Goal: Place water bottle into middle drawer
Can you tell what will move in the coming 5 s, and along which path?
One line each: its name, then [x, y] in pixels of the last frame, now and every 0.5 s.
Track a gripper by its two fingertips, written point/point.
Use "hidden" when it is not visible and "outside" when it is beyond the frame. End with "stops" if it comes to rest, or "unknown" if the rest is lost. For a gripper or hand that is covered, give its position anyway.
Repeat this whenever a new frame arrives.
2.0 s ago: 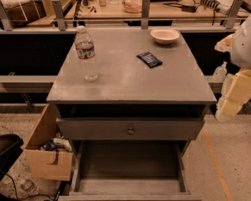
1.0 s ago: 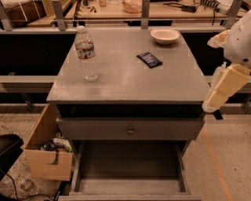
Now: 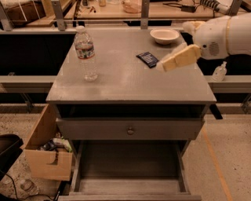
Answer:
clear plastic water bottle: [86, 55] [86, 55] [86, 55] [86, 55] [86, 55] [86, 55] [86, 55] [86, 55] [84, 55] [81, 56] [80, 57]
robot gripper with yellow padded fingers: [158, 68]/[184, 26] [142, 58]/[168, 17] [137, 58]/[163, 18] [119, 57]/[145, 20] [106, 54]/[130, 21] [97, 58]/[119, 28] [89, 62]/[109, 35] [80, 62]/[97, 36] [72, 58]/[83, 40] [71, 57]/[80, 43] [70, 56]/[79, 45]

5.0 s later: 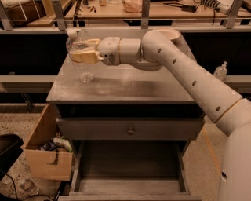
clear plastic water bottle: [80, 57] [81, 54] [98, 48] [122, 50] [145, 69] [163, 98] [168, 144] [162, 153] [160, 145] [158, 141] [151, 146]
robot gripper with yellow padded fingers: [70, 56]/[79, 45] [72, 54]/[80, 42] [88, 49]/[96, 35] [110, 51]/[118, 35] [130, 69]/[139, 52] [145, 97]/[154, 80] [149, 142]/[157, 127] [144, 152]/[153, 138] [143, 145]/[151, 132] [141, 142]/[149, 129] [135, 148]/[142, 136]

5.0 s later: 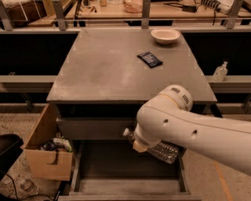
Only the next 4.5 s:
clear plastic water bottle: [151, 146] [148, 171] [141, 186] [128, 184] [119, 184] [114, 184] [112, 184] [111, 182] [111, 183] [111, 184]
robot gripper with yellow padded fingers: [135, 148]/[142, 136] [132, 174]/[139, 162] [127, 191]/[133, 178] [117, 189]/[121, 177] [109, 189]/[113, 177] [105, 189]/[108, 177] [103, 188]/[106, 178] [102, 187]/[105, 176] [103, 188]/[106, 177] [102, 190]/[106, 175]

